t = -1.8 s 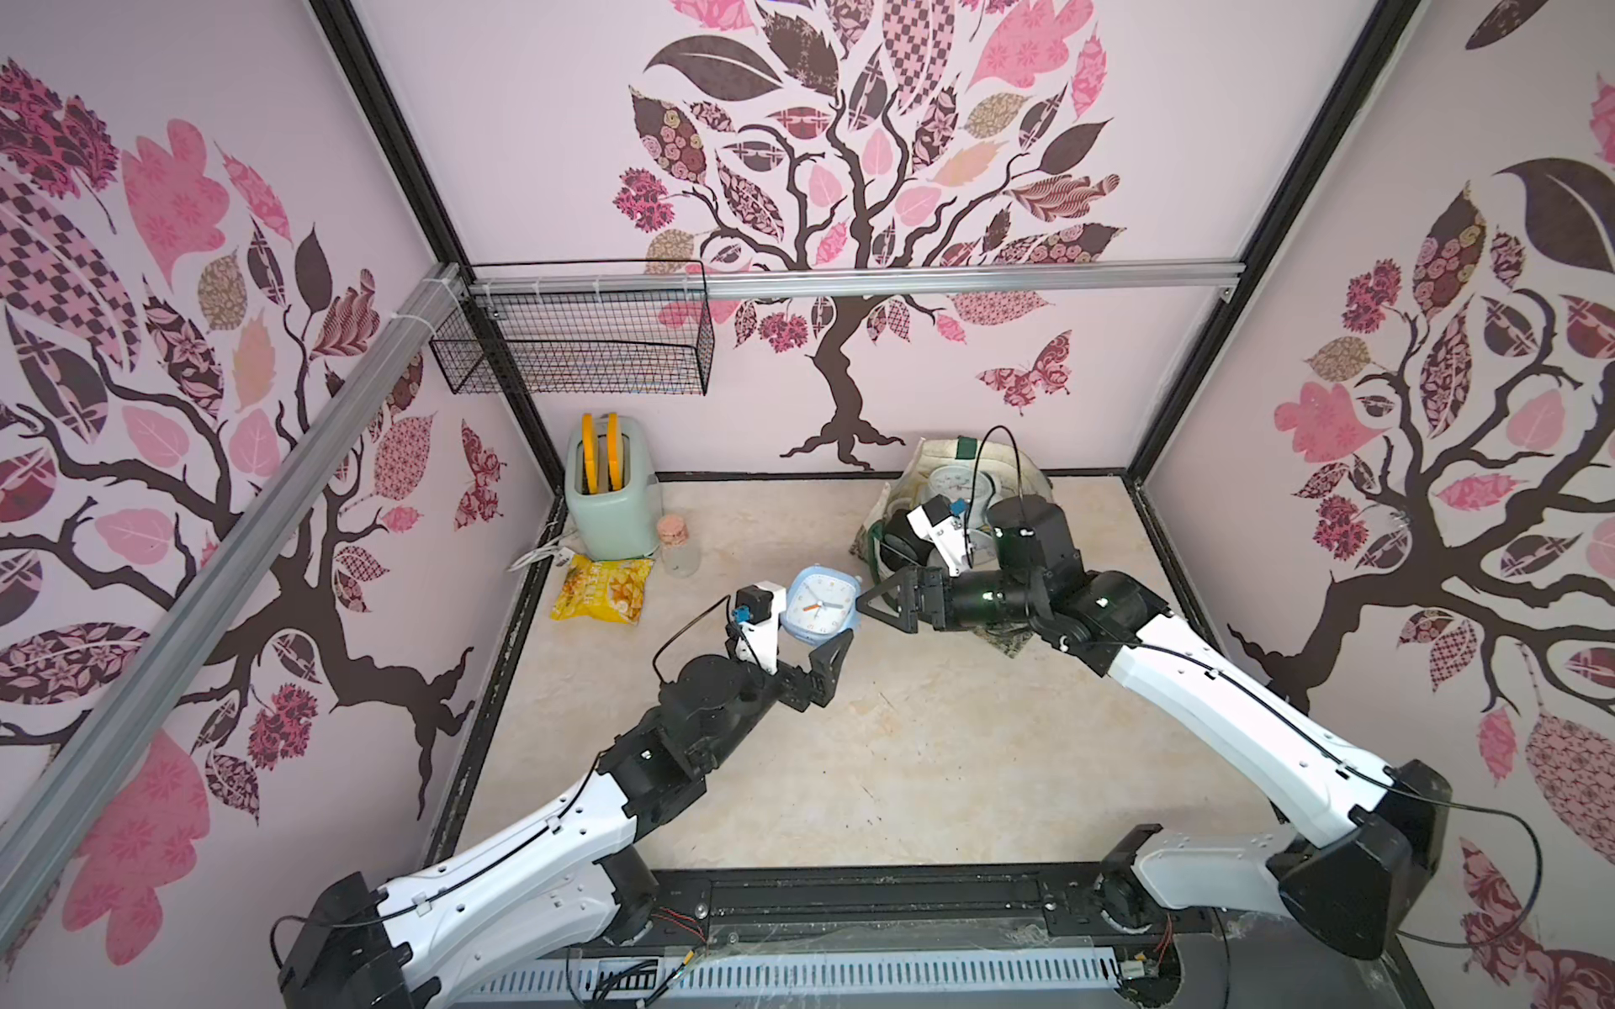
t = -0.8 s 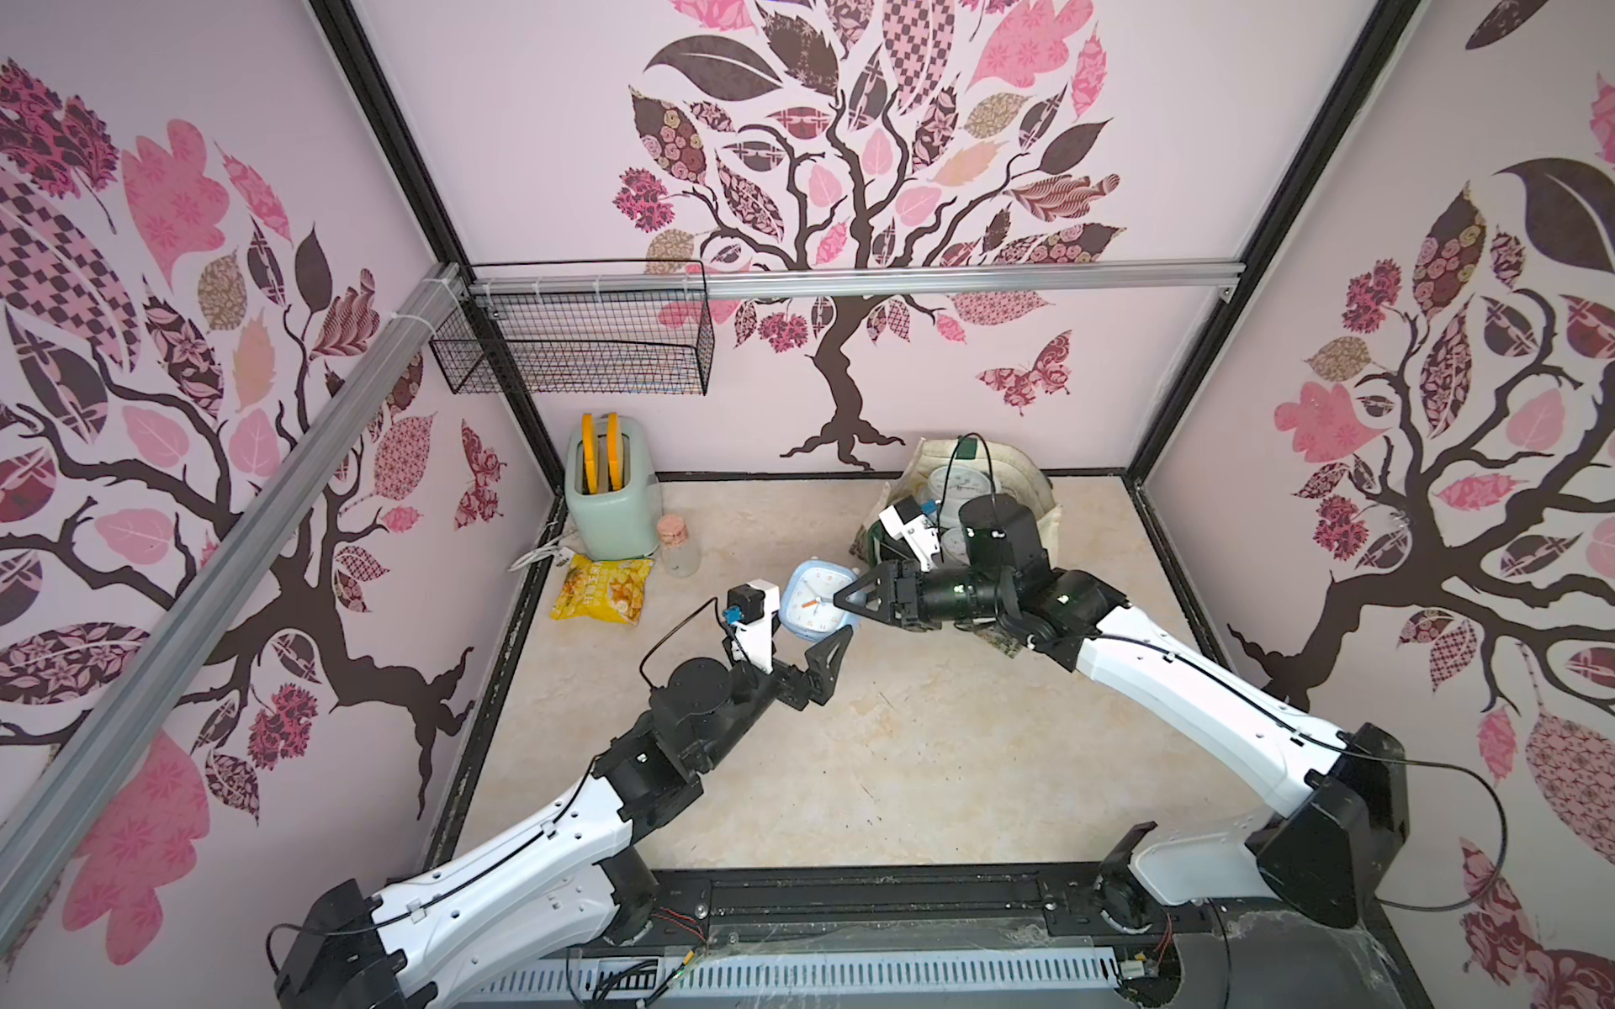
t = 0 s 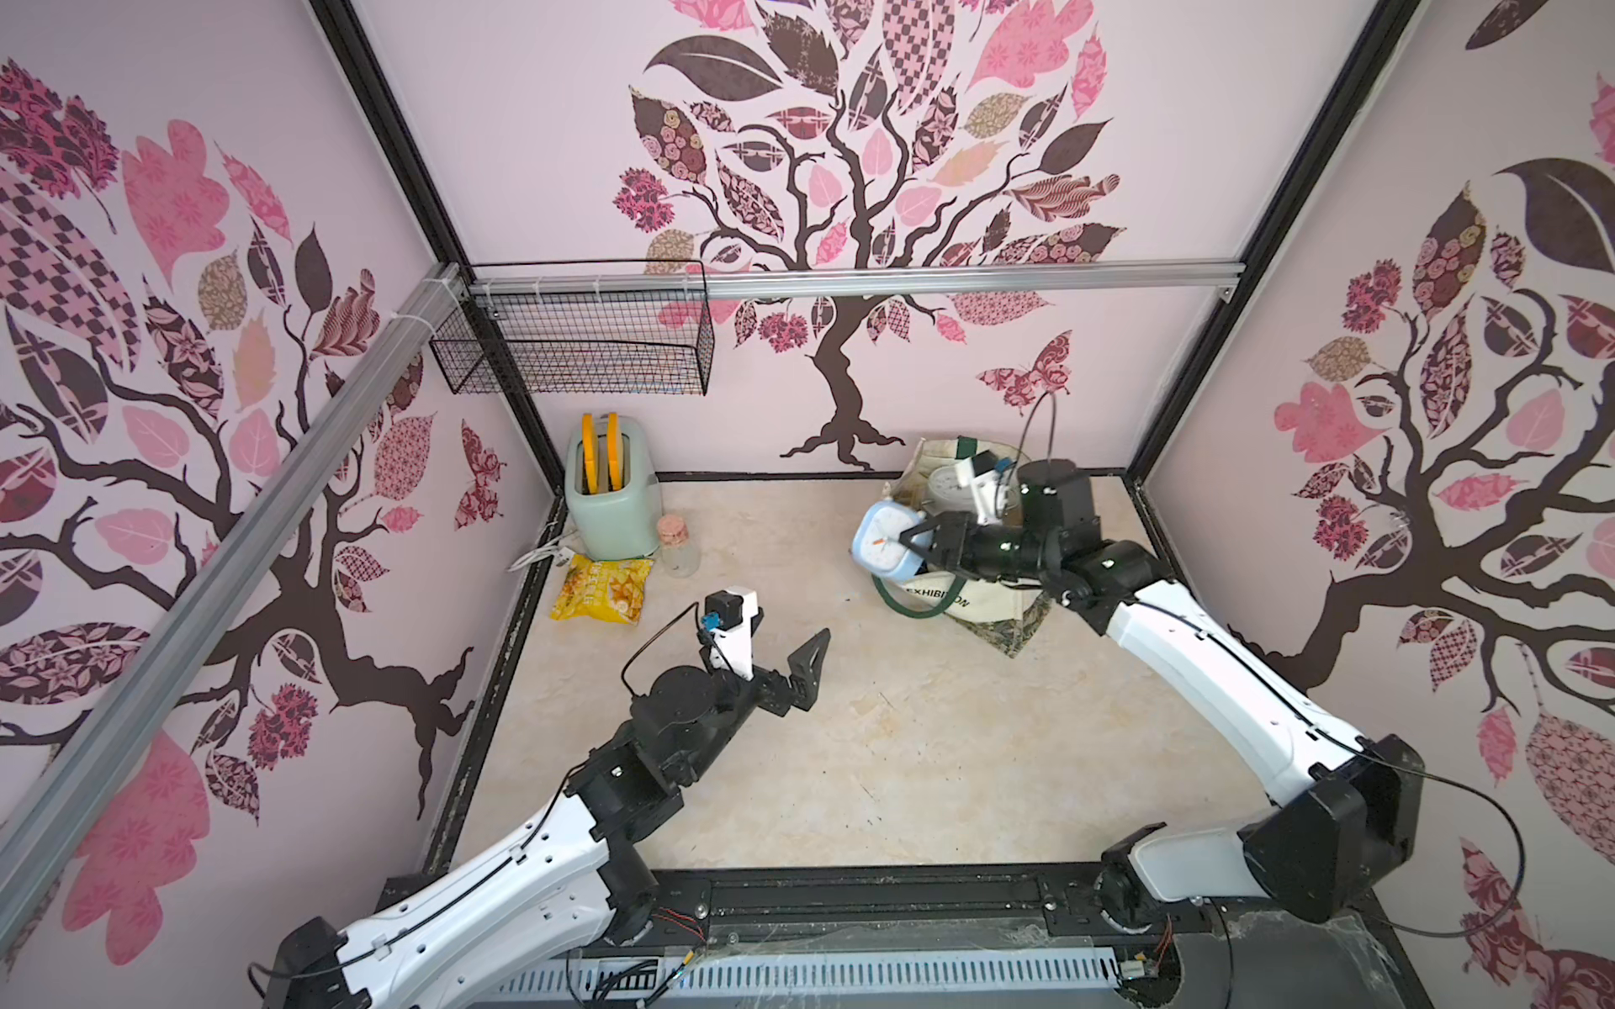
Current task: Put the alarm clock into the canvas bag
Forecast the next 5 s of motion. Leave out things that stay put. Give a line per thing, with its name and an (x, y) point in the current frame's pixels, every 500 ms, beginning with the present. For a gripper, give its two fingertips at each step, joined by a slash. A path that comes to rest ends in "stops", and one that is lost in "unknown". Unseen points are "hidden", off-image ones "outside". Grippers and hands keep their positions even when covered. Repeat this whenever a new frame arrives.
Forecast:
light blue square alarm clock: (888, 540) (964, 509) (964, 520) (960, 526) (957, 532) (962, 527) (966, 522) (966, 523) (952, 545) (926, 596) (912, 637)
cream canvas bag with green handles: (961, 542) (961, 542) (961, 542) (960, 544) (959, 545) (960, 545) (961, 545) (961, 546) (946, 565) (906, 607) (868, 638)
black round alarm clock: hidden (906, 540) (906, 540) (903, 543) (901, 545) (903, 542) (906, 540) (904, 540) (887, 550) (850, 573) (818, 588)
white round alarm clock: (956, 494) (956, 494) (956, 494) (956, 494) (956, 494) (956, 494) (956, 494) (956, 495) (943, 512) (913, 549) (891, 580)
silver round alarm clock: hidden (964, 552) (964, 552) (961, 555) (959, 557) (959, 556) (959, 555) (957, 556) (936, 575) (891, 614) (852, 636)
robot's left gripper: (765, 612)/(828, 635) (749, 619)/(814, 636) (788, 600)/(853, 616) (808, 599)/(871, 616) (813, 603)/(875, 621) (832, 586)/(893, 596) (840, 570)/(900, 567) (850, 579)/(887, 573) (848, 563)/(849, 562) (799, 559)/(801, 559) (774, 570)/(776, 569)
robot's right gripper: (901, 538)/(917, 545) (957, 507)/(978, 516) (962, 513)/(984, 519) (956, 526)/(978, 532) (954, 529)/(975, 535) (951, 509)/(1000, 520) (1004, 448)/(1067, 464) (1016, 475)/(1051, 485) (1013, 502)/(1016, 503) (963, 589)/(966, 590) (943, 579)/(975, 595)

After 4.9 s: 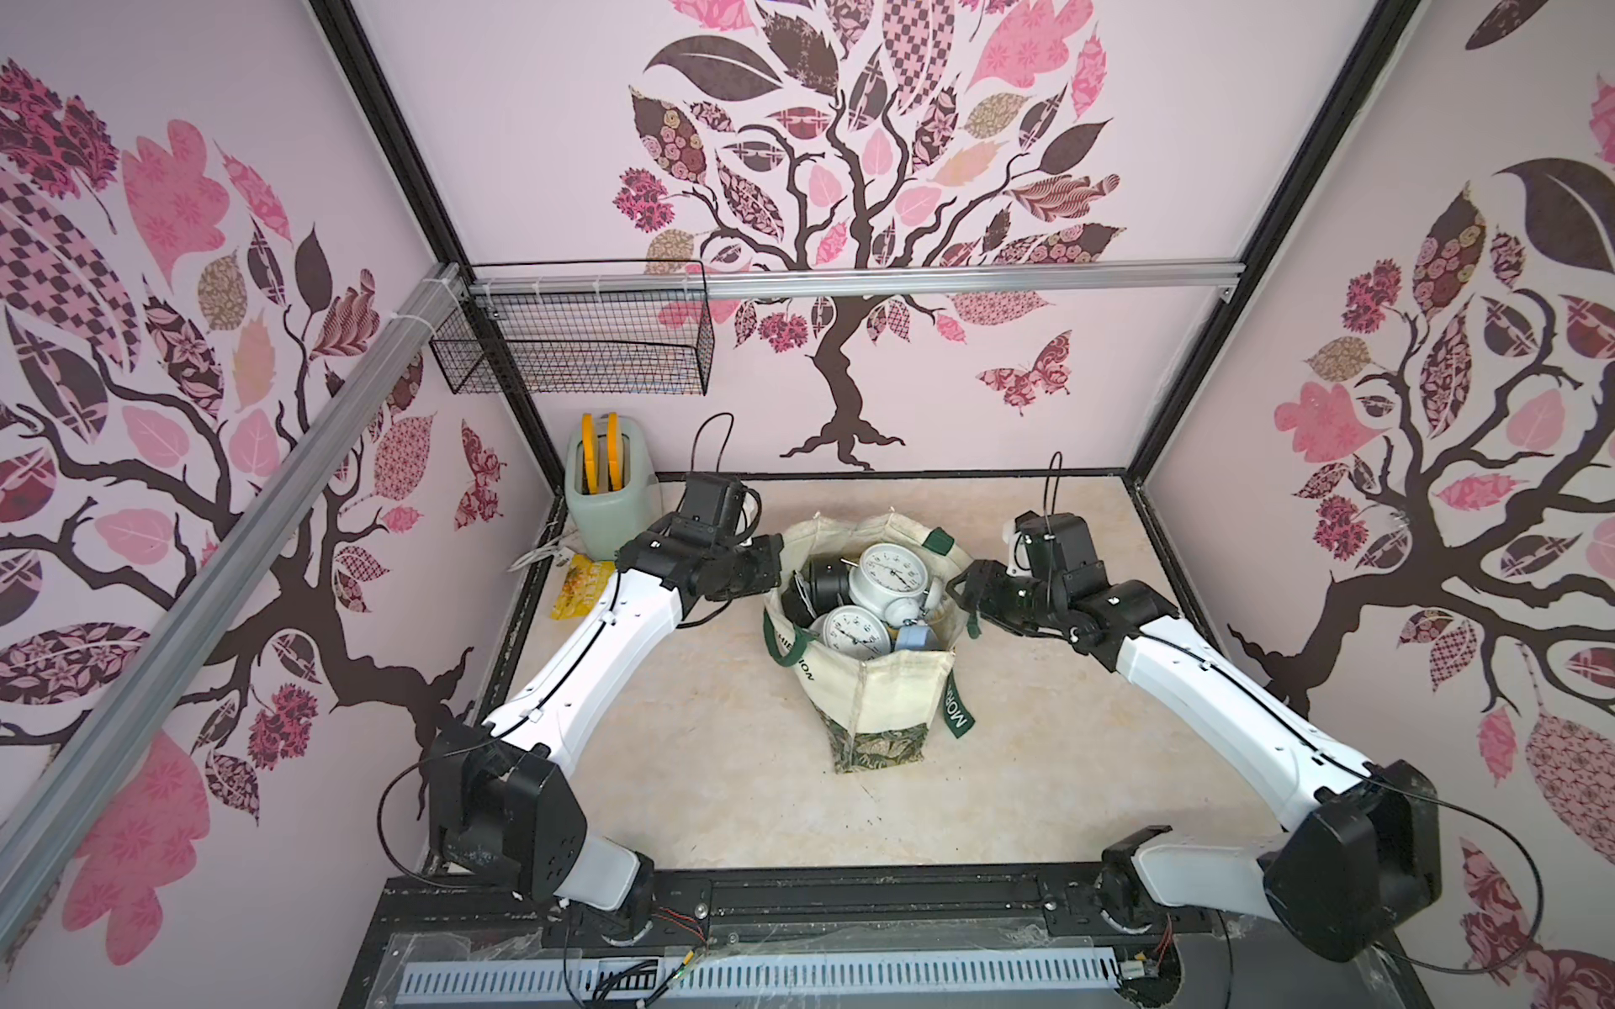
silver round alarm clock: (853, 636) (845, 637) (835, 638) (832, 648) stops
robot's left gripper: (773, 570)/(775, 569) (719, 576)/(781, 566) (711, 620)/(760, 605) (786, 605)/(788, 605) (765, 593)/(767, 592) (748, 568)/(785, 558) (702, 538)/(766, 526) (625, 617)/(696, 598) (589, 636)/(651, 610) (591, 620)/(651, 600) (602, 613)/(662, 597)
robot's right gripper: (947, 586)/(976, 601) (938, 573)/(969, 585) (933, 574)/(963, 584) (923, 575)/(925, 576) (928, 584)/(930, 585) (919, 564)/(953, 577) (946, 507)/(1002, 523) (1007, 532)/(1067, 548) (999, 573)/(1055, 587) (1022, 567)/(1082, 583) (1032, 558)/(1092, 578)

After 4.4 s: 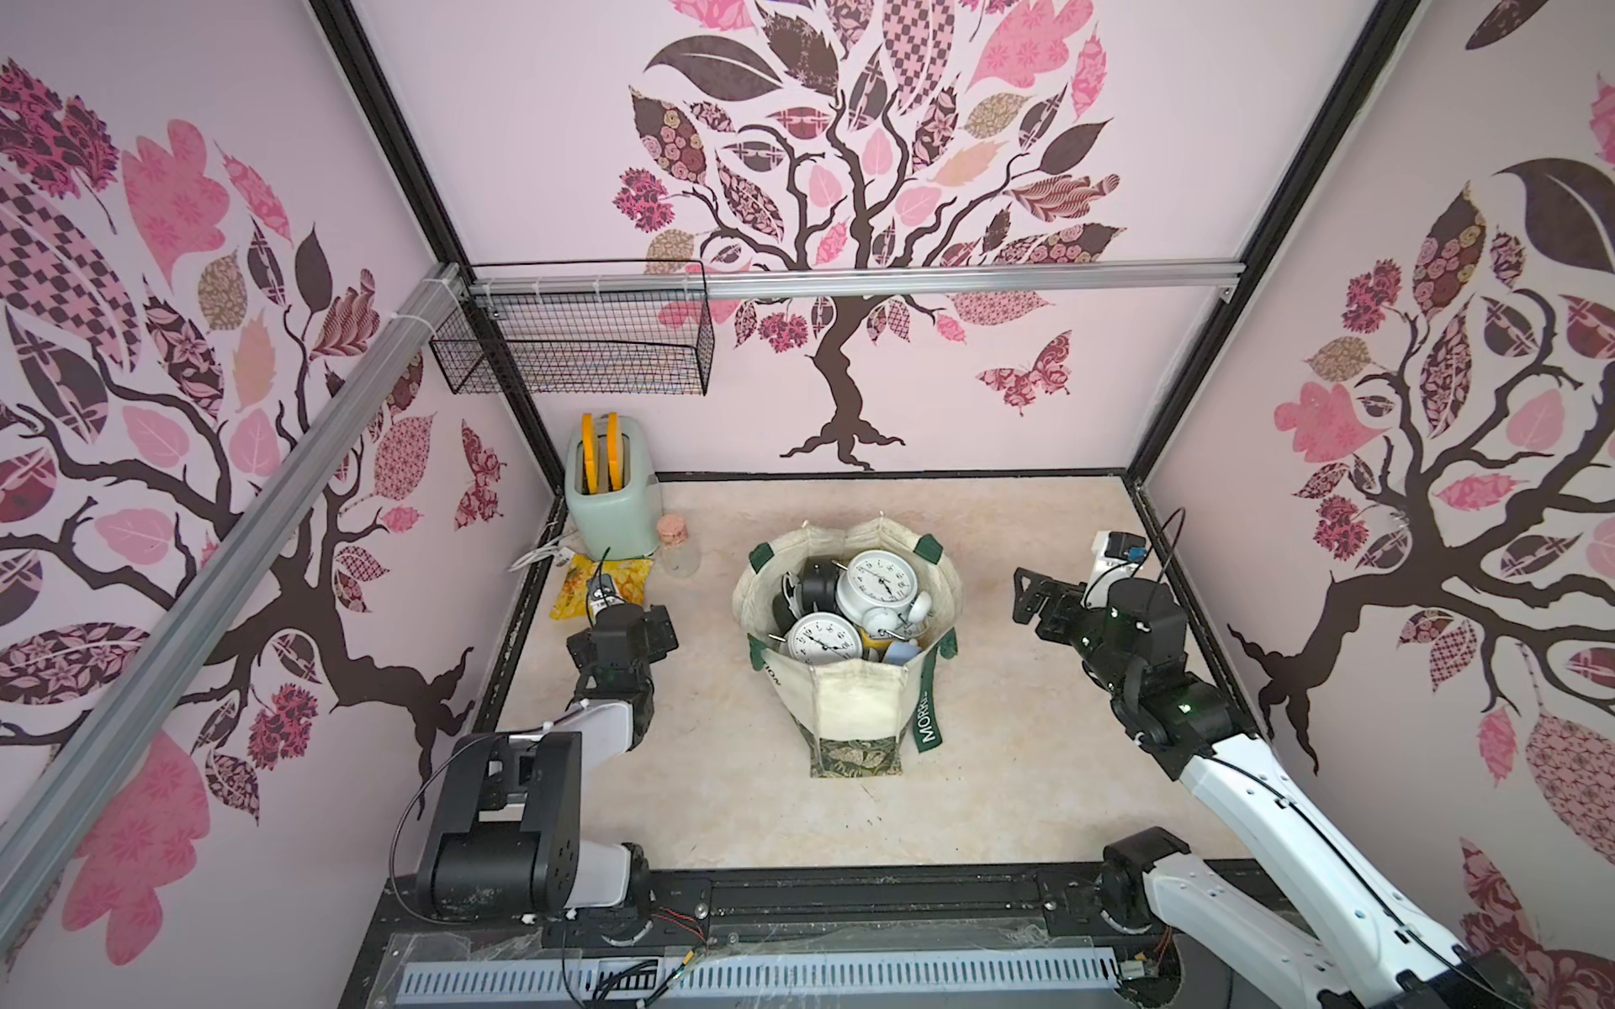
robot's right gripper: (1018, 571)/(1078, 586) (1030, 559)/(1090, 578) (1046, 556)/(1106, 579) (1048, 580)/(1110, 597) (1038, 569)/(1102, 577) (1018, 599)/(1080, 600) stops

